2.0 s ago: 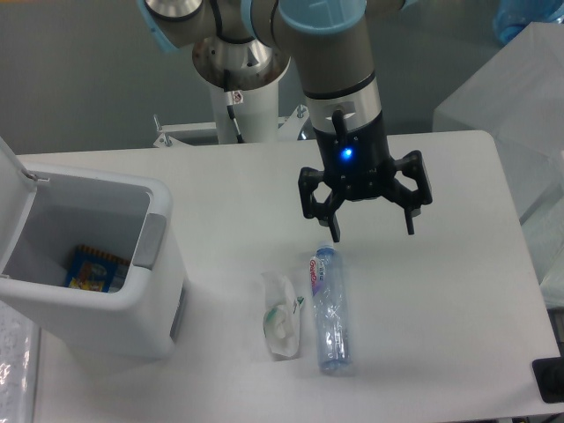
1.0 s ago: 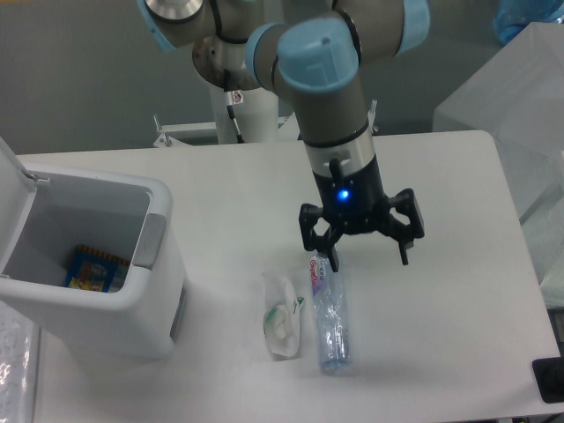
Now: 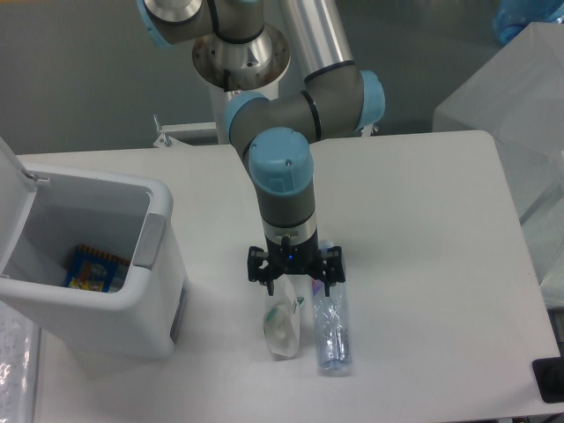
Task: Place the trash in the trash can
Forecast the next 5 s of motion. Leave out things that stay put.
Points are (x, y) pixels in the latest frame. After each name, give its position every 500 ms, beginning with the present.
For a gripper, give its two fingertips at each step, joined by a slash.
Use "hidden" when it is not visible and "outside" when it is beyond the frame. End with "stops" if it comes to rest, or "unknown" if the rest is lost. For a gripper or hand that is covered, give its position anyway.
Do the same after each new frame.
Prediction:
crumpled white plastic wrapper: (282, 317) (281, 318) (280, 319) (279, 322) (274, 348) (255, 364) (170, 323) (109, 268) (81, 235) (108, 259) (92, 278)
gripper: (325, 291)/(273, 290) (315, 305)/(265, 302) (295, 312)/(287, 311) (290, 313)/(290, 313) (286, 326)/(286, 326) (286, 352)/(286, 352) (203, 304)/(203, 304) (137, 249)/(137, 249) (109, 213)/(107, 212) (128, 226)/(72, 200) (158, 235)/(86, 204)

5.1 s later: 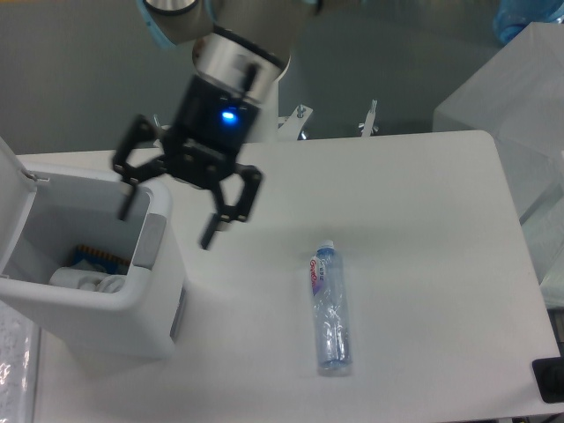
gripper: (197, 243)/(123, 215) (309, 285)/(240, 273) (362, 327)/(300, 330) (378, 340)/(323, 348) (390, 346)/(336, 355) (376, 348)/(324, 359) (357, 349)/(307, 357) (356, 353)/(307, 360) (361, 353)/(313, 361) stops

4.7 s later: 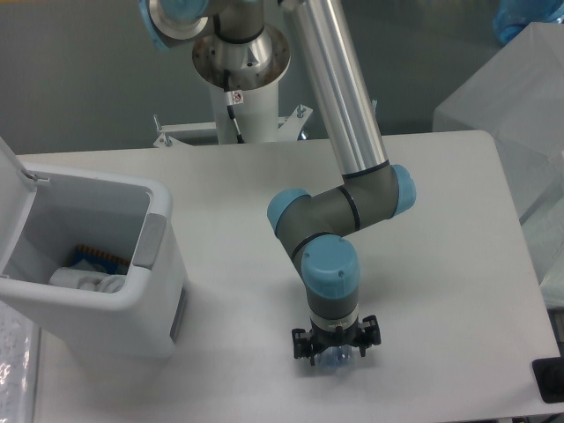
clear plastic water bottle: (330, 309) (330, 309) (331, 309) (331, 309) (332, 311) (333, 318) (335, 323) (282, 288) (193, 238) (96, 232) (50, 238)
gripper: (362, 353)/(316, 361) (361, 354)/(320, 361) (359, 356)/(322, 363) (357, 357)/(325, 363) (358, 359)/(326, 365) (361, 366)/(326, 372) (379, 390)/(335, 394) (339, 350)/(285, 355) (223, 290)/(158, 289) (70, 283)/(3, 273) (57, 289)/outside

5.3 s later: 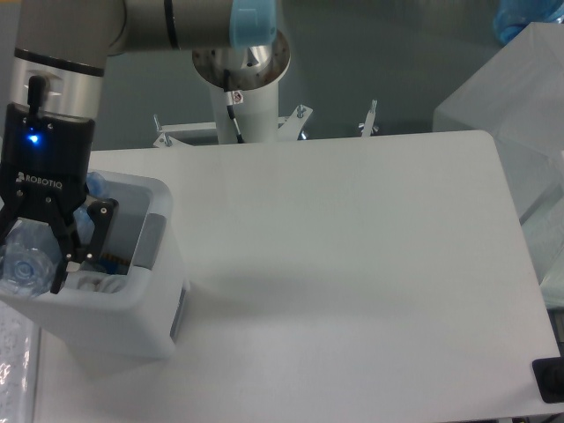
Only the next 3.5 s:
clear plastic water bottle: (50, 239) (52, 248) (57, 251) (66, 245) (74, 238) (102, 259) (116, 252) (129, 247)
gripper: (57, 289)/outside (60, 296)/outside (66, 293)/(1, 282) (79, 255)/(22, 243) (87, 251)/(32, 239) (94, 252)/(38, 240) (108, 248)/(38, 230) (248, 249)/(174, 248)

